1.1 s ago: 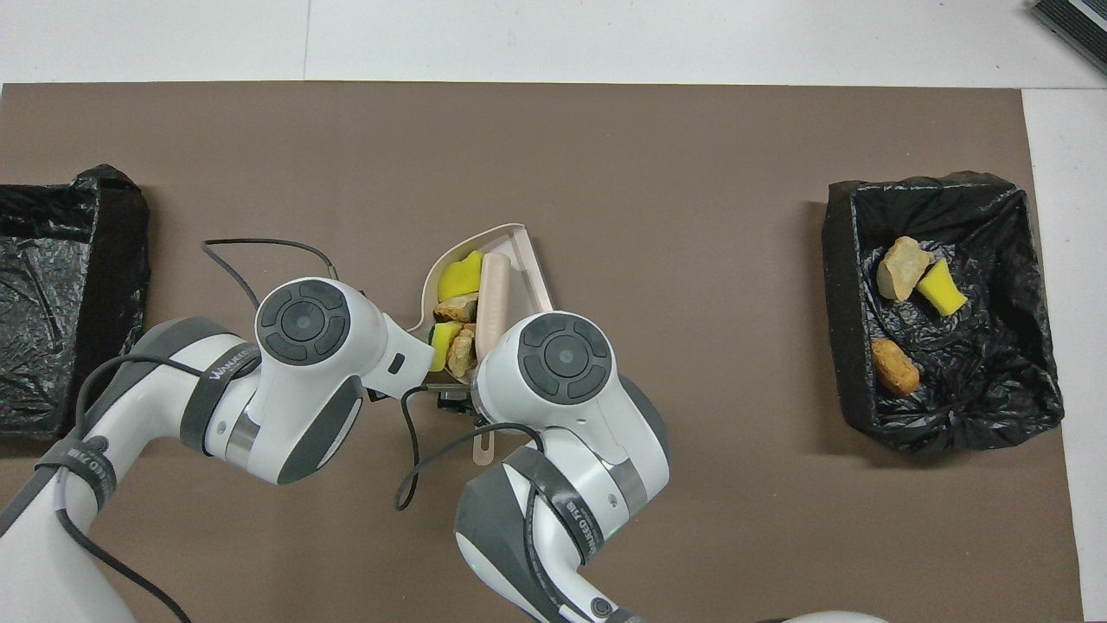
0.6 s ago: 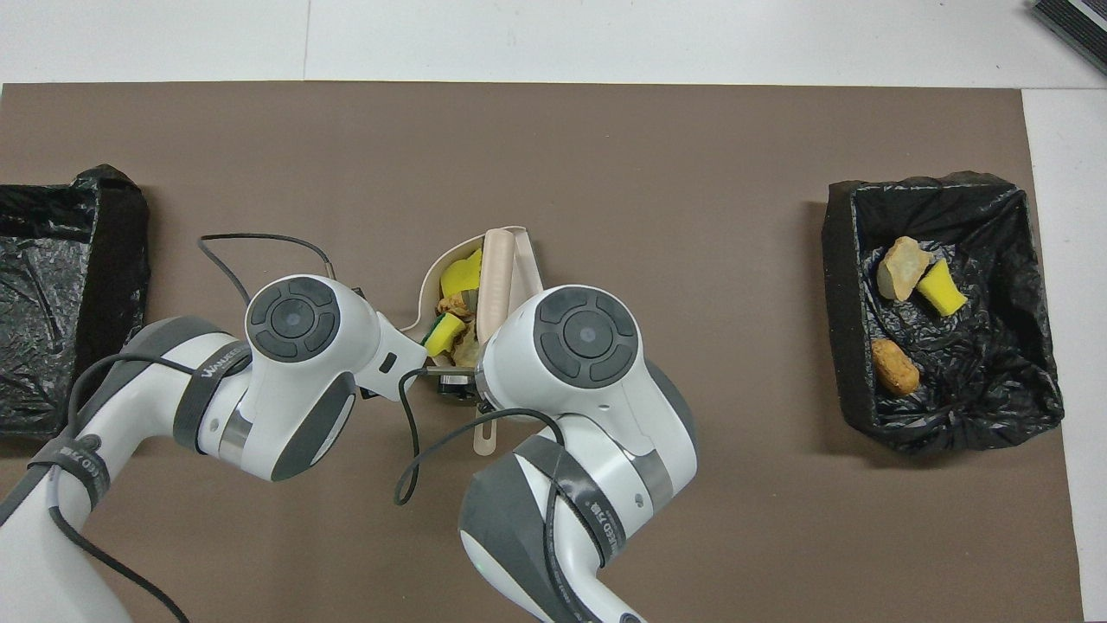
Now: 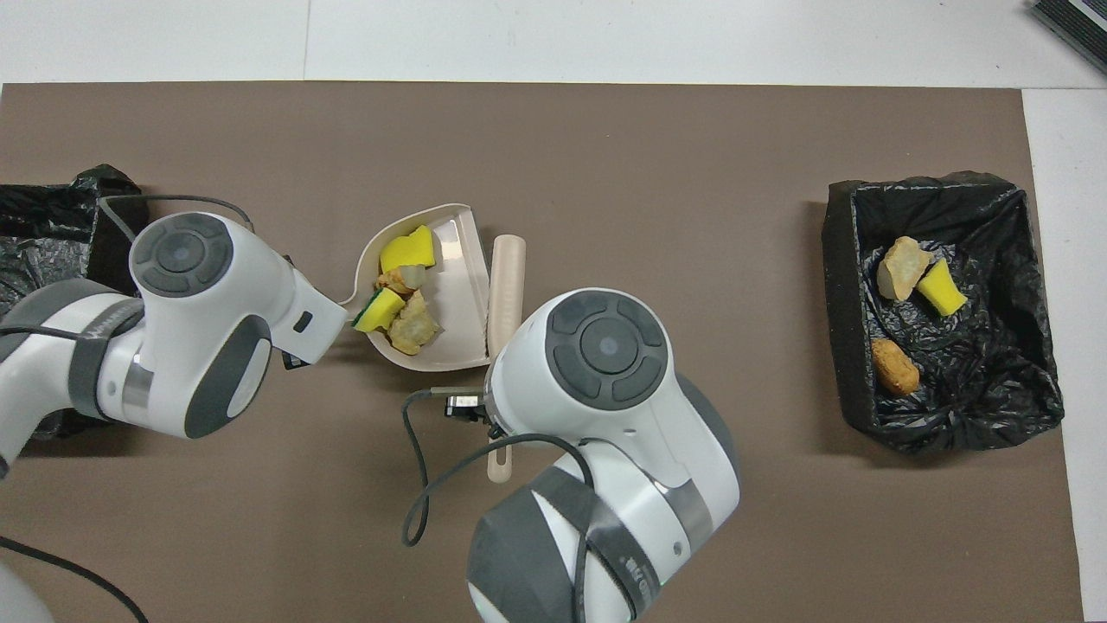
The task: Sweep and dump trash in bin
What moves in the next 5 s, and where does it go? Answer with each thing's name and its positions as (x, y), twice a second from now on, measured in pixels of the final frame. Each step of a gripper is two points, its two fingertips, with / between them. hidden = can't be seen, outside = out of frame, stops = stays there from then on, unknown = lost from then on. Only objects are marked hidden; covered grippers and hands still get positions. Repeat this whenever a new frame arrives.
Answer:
beige dustpan: (412, 292) (287, 241) (121, 267) (28, 307) hidden hidden hidden hidden (177, 246) (361, 241) (440, 240)
beige hand brush: (503, 358) (473, 474) (468, 518) stops
yellow sponge piece: (408, 249) (277, 193) (126, 211) (28, 241) (4, 247) (9, 247) (10, 251) (10, 251) (10, 251) hidden (10, 251)
yellow-green sponge piece: (379, 310) (232, 260) (71, 275) hidden hidden hidden hidden hidden hidden hidden hidden
tan bread-like scrap: (400, 280) (263, 226) (103, 244) hidden (24, 286) (28, 287) (33, 289) (33, 289) (33, 289) hidden (33, 289)
beige stone-like scrap: (413, 324) (274, 279) (107, 300) hidden hidden hidden (9, 332) (9, 332) (9, 332) hidden (9, 332)
robot's left gripper: (310, 330)/(305, 308) (152, 280)/(147, 256) outside outside outside outside outside outside (30, 302)/(20, 275) (287, 322)/(269, 306) (429, 334)/(407, 329)
robot's right gripper: (514, 411)/(492, 409) (485, 544)/(464, 544) (474, 598)/(455, 599) (485, 582)/(466, 582) (494, 551)/(439, 549) (547, 450)/(470, 432) (797, 323)/(710, 294) (956, 275)/(860, 257) (984, 292)/(888, 276) (983, 310)/(886, 297) (980, 300)/(884, 288)

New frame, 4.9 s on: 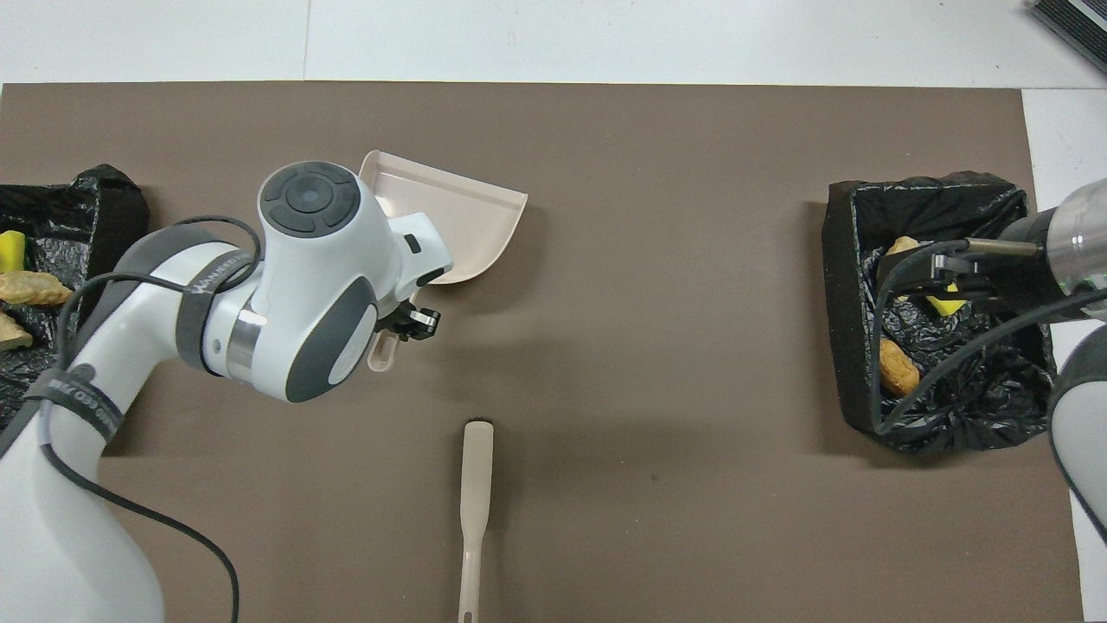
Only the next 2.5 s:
beige dustpan: (432, 234) (480, 271) (488, 277) stops
robot's left gripper: (408, 329)/(386, 323) (496, 354)/(473, 354) (477, 321)/(411, 328) (311, 246)/(240, 252) (180, 274)/(95, 267) (123, 299)/(25, 288)

